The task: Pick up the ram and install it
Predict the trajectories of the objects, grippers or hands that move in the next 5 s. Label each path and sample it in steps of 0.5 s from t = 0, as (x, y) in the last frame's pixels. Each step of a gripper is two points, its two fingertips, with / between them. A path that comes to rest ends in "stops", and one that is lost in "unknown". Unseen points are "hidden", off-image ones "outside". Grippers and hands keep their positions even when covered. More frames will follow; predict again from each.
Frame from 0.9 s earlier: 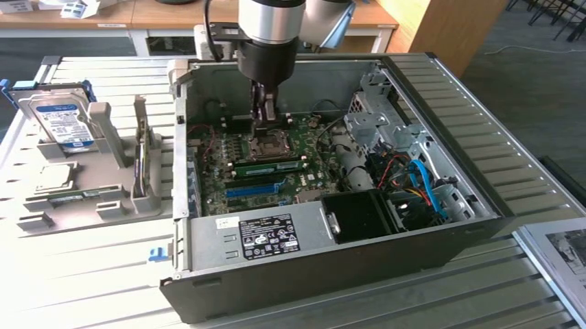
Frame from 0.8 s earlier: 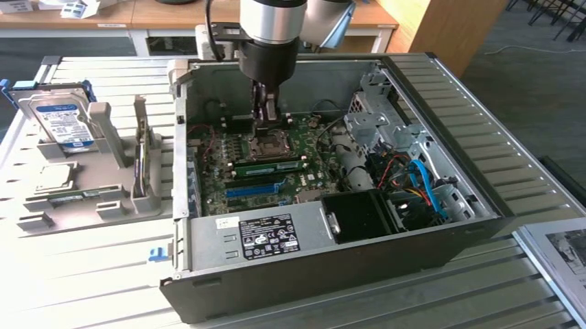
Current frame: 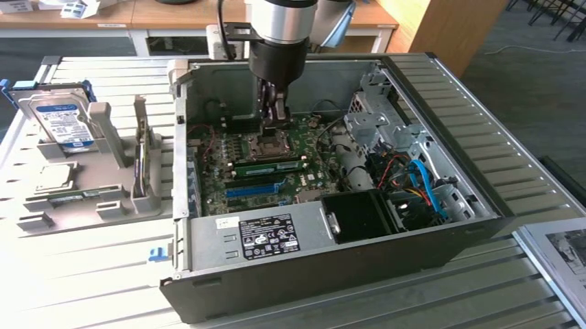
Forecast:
black robot gripper: (263, 136)/(263, 133) (266, 136)/(266, 133) (269, 135)/(269, 133) (272, 135)/(272, 132) (275, 134)/(274, 132) (277, 134)/(276, 131) (277, 132)/(276, 130) (277, 130)/(276, 127) stops

